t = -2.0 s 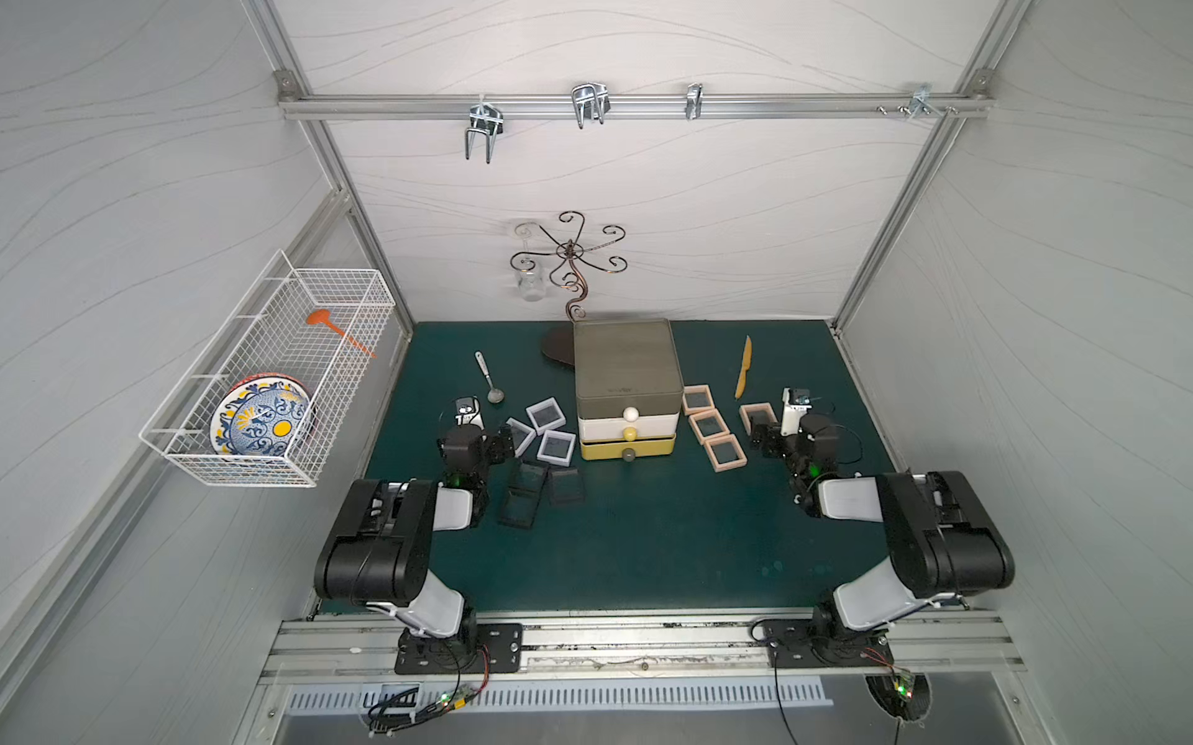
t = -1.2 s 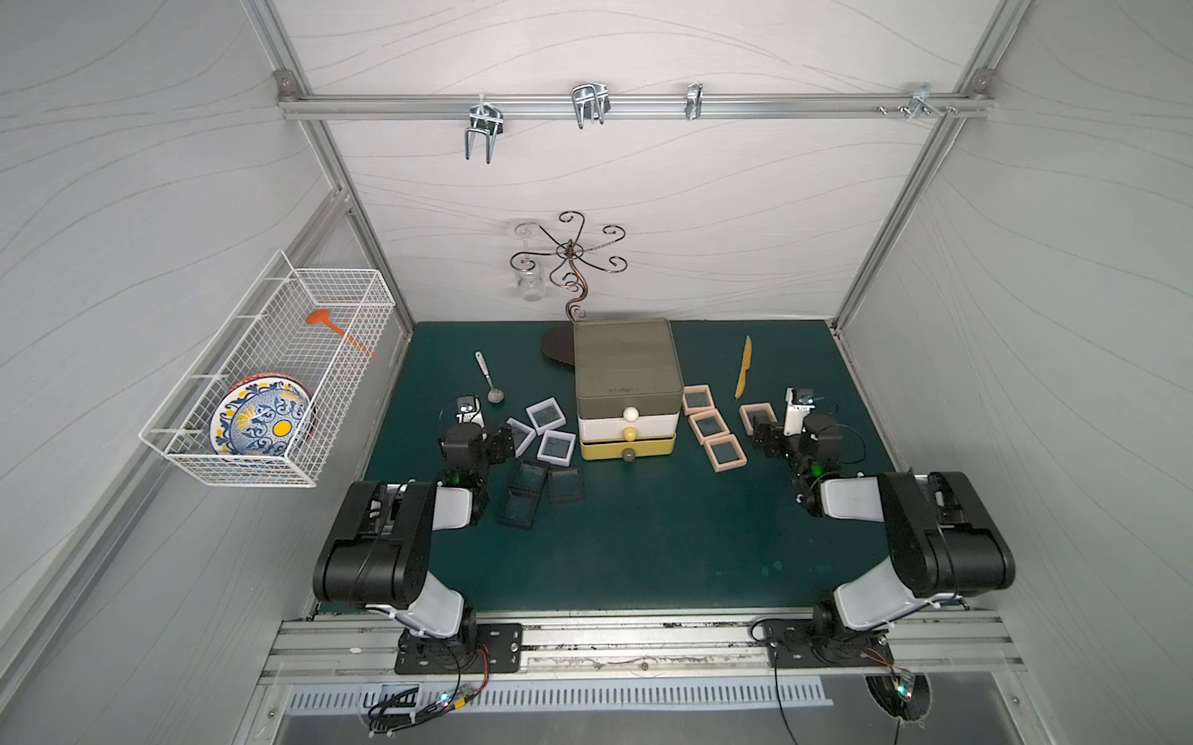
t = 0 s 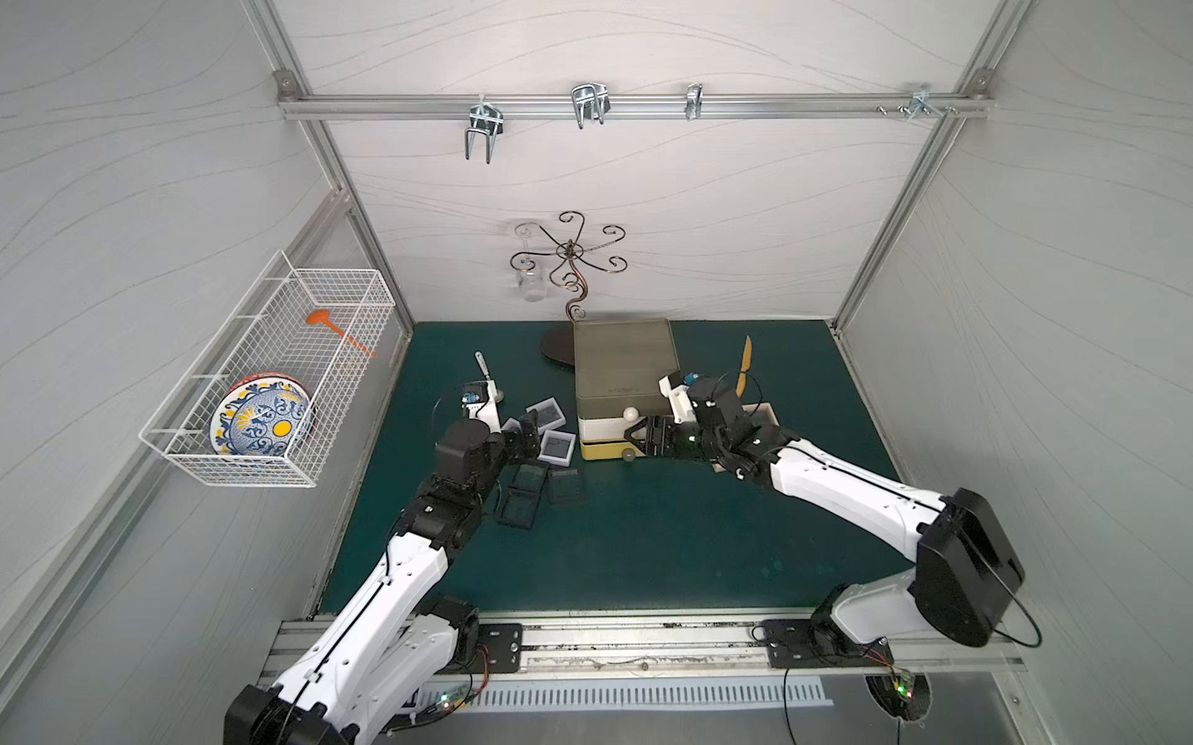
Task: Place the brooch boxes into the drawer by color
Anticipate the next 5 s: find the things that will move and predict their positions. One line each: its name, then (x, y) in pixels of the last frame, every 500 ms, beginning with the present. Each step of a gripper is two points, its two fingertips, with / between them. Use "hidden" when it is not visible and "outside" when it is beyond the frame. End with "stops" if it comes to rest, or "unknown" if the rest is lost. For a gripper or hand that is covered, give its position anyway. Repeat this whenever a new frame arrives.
olive drawer with white knob: (626, 378) (626, 378) (627, 381) (628, 407) (633, 431) stops
right gripper: (624, 438)/(636, 423) (621, 415)/(635, 403) (623, 419)/(634, 410) (623, 445)/(635, 436) (629, 473)/(640, 462) (625, 490)/(643, 479) (720, 409)/(733, 389) (735, 398)/(743, 380) (738, 412)/(749, 400) (744, 419)/(749, 412) (744, 404)/(749, 397)

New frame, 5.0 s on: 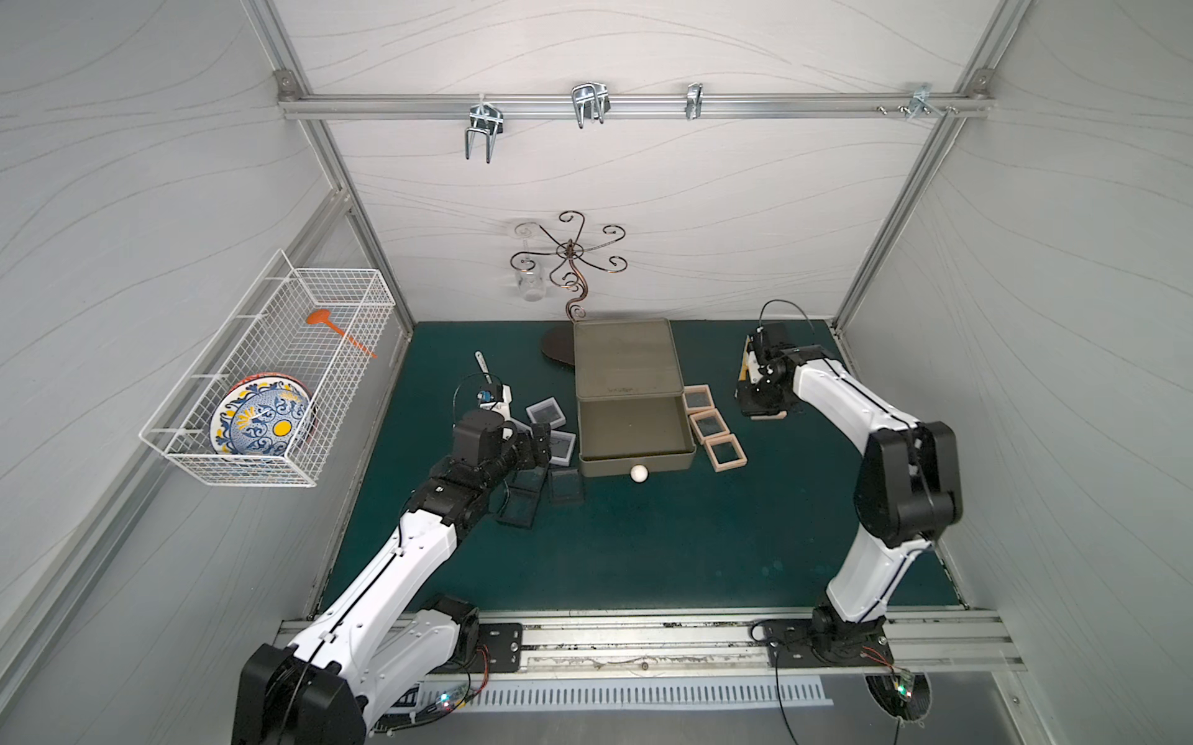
pink brooch box: (766, 402) (663, 408) (609, 427) (606, 428) (612, 436) stops
pink brooch box: (725, 453) (725, 453) (725, 453) (725, 453) (725, 453) (725, 453) (725, 453) (725, 453) (728, 446) (721, 402) (658, 405)
pink brooch box: (697, 399) hidden hidden hidden hidden hidden (697, 399) (697, 399) (694, 383) (692, 372) hidden
right gripper: (744, 404)/(749, 397) (657, 425)/(665, 417) (609, 447)/(617, 437) (604, 445)/(611, 436) (613, 435)/(629, 421) (679, 420)/(691, 407) (735, 435)/(740, 419) (732, 444)/(736, 430) (734, 444)/(737, 433) (730, 406)/(732, 396) (671, 406)/(673, 396)

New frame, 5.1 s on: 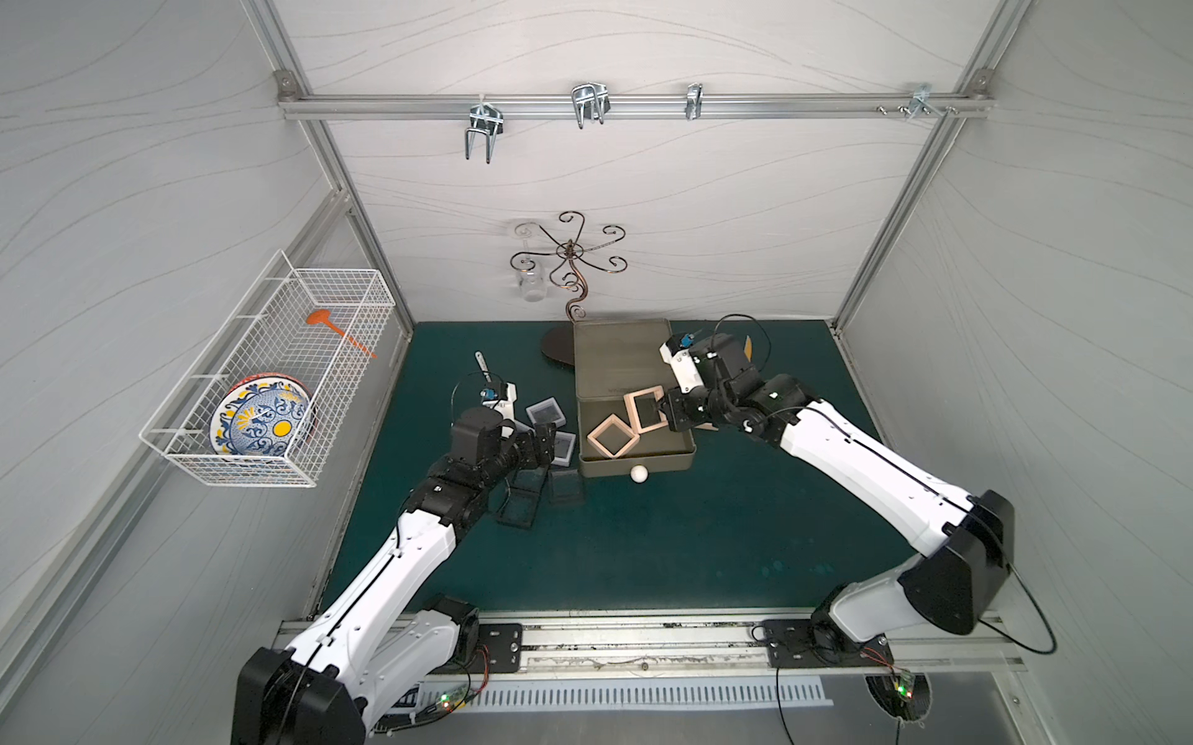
pink brooch box: hidden hidden hidden (692, 372) (692, 372) (692, 372) (693, 374) (704, 367) (673, 364) (614, 420) (608, 430)
right gripper: (660, 410)/(662, 400) (654, 417)/(657, 406) (654, 428)/(658, 413) (733, 356)/(740, 339) (706, 348)/(714, 332) (698, 365)/(702, 349) (697, 374)/(699, 364) (713, 371)/(715, 362) (688, 371)/(690, 361) (629, 425)/(633, 414) (637, 427)/(642, 411)

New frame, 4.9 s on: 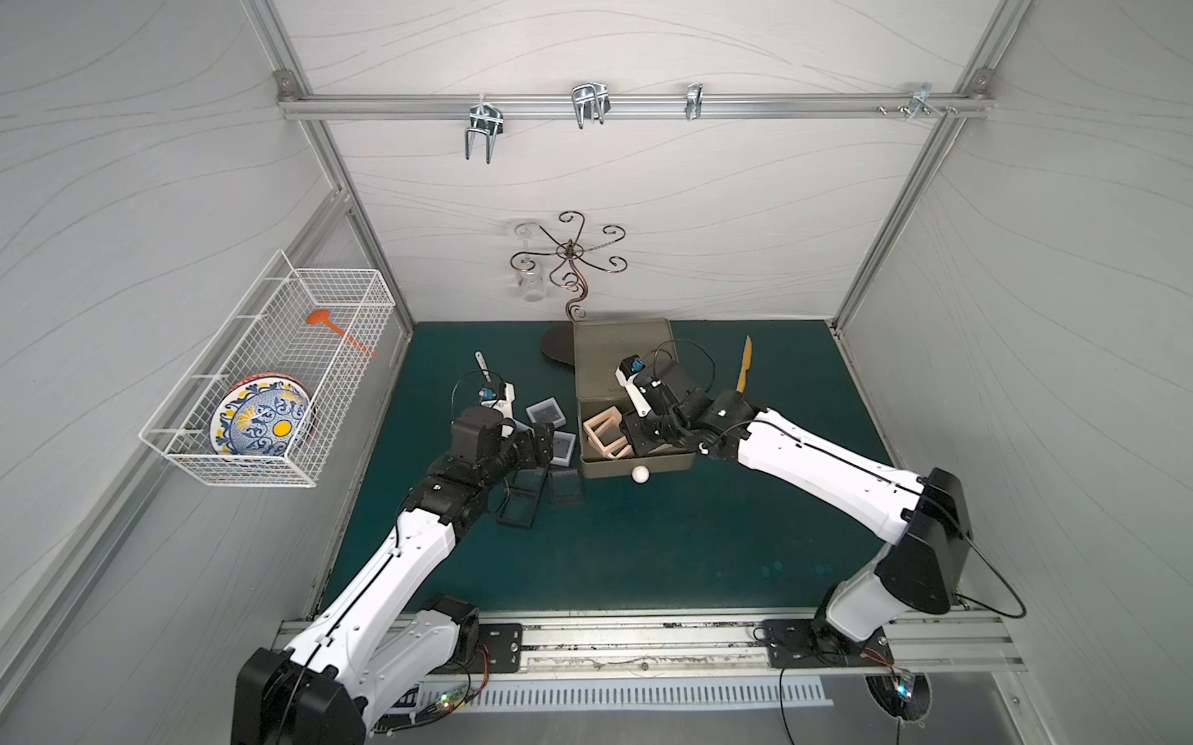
pink brooch box: (613, 438) (613, 438) (613, 438) (613, 438) (613, 438) (613, 438) (613, 438) (613, 438) (613, 438) (613, 432) (610, 412)
pink brooch box: (652, 432) (656, 432) (656, 432) (656, 432) (656, 432) (656, 432) (656, 432) (656, 432) (656, 432) (655, 427) (651, 408)
pink brooch box: (608, 430) (610, 430) (610, 430) (610, 430) (610, 430) (610, 430) (610, 430) (610, 430) (610, 430) (609, 425) (606, 404)
pink brooch box: hidden (705, 413) (705, 413) (705, 413) (714, 410) (686, 374) (652, 419) (657, 425) (658, 425) (657, 420) (652, 400)
olive drawer with white knob: (634, 434) (634, 434) (634, 434) (634, 434) (634, 434) (634, 434) (634, 434) (634, 434) (634, 434) (633, 429) (629, 403)
right gripper: (623, 432)/(628, 417) (727, 391)/(734, 374) (716, 408)/(721, 389) (712, 413)/(716, 400) (719, 410)/(721, 400) (697, 378)/(699, 371) (662, 418)/(666, 408) (661, 430)/(670, 415) (656, 463)/(670, 452) (647, 469)/(656, 460) (639, 441)/(648, 432)

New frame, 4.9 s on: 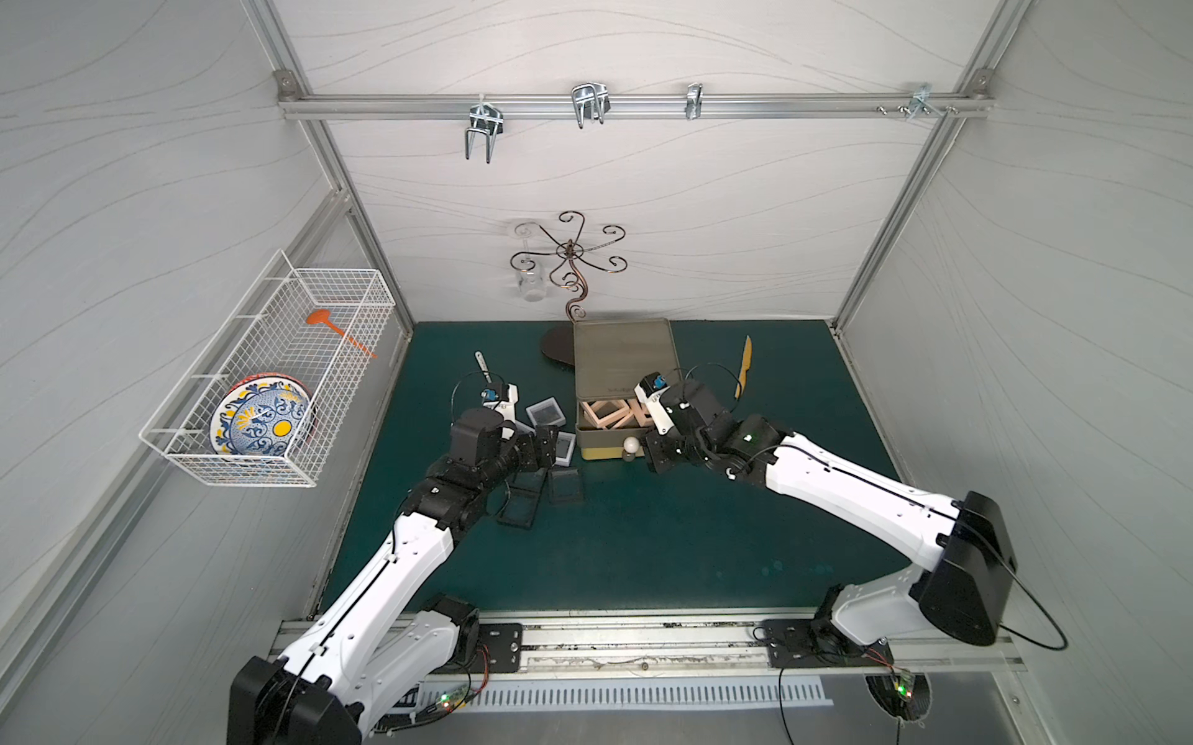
olive drawer with white knob: (630, 408) (626, 384) (626, 378) stops
right gripper: (639, 445)/(649, 436) (636, 425)/(643, 415) (636, 423)/(643, 413) (671, 471)/(678, 456) (632, 443)/(649, 434) stops

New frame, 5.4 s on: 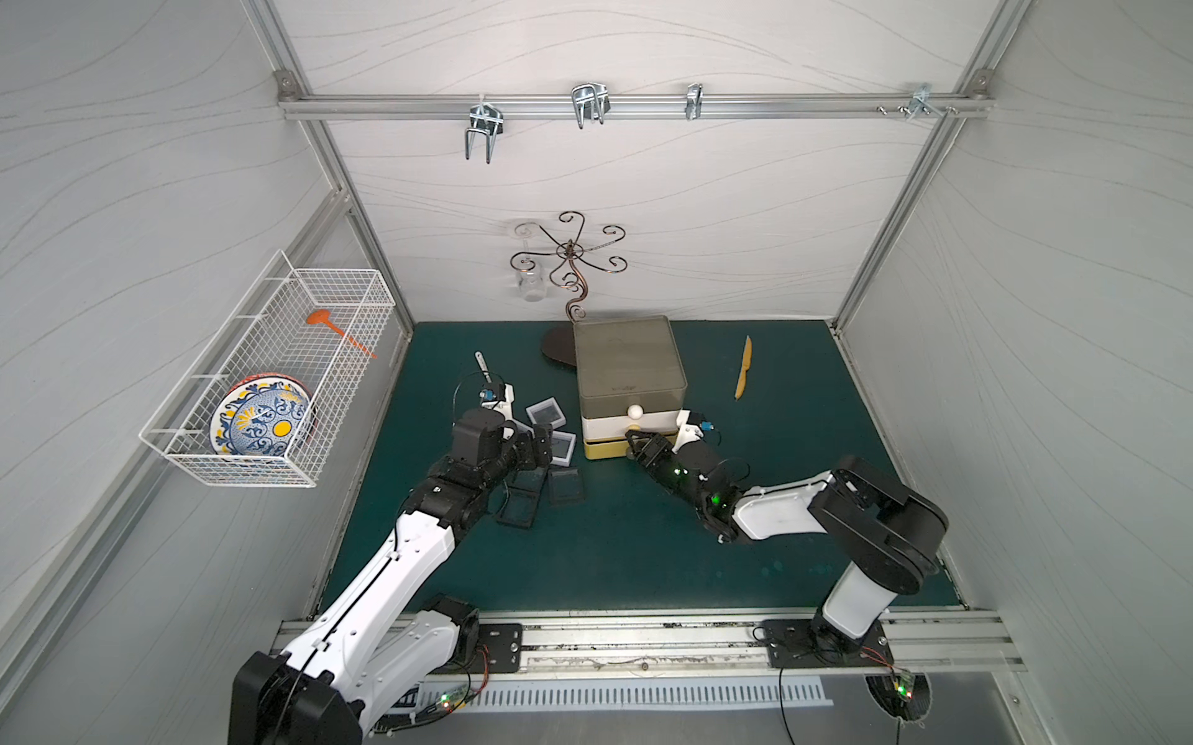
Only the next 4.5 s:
white drawer with yellow knob: (630, 397) (630, 397) (630, 397) (630, 399) (632, 415) (639, 454) stops
left gripper: (537, 423)/(550, 425) (538, 424)/(551, 426) (539, 425)/(552, 427) (539, 425)/(552, 427) (539, 425)/(552, 427) (537, 425)/(550, 427) (516, 427)/(529, 440) (505, 438)/(516, 445) stops
right gripper: (626, 438)/(641, 430) (625, 436)/(640, 429) (625, 434)/(640, 429) (628, 436)/(641, 431) (632, 452)/(643, 445) (643, 495)/(654, 488) (636, 501)/(652, 492) (667, 507)/(684, 495) (695, 495)/(712, 486) (692, 499)/(708, 490)

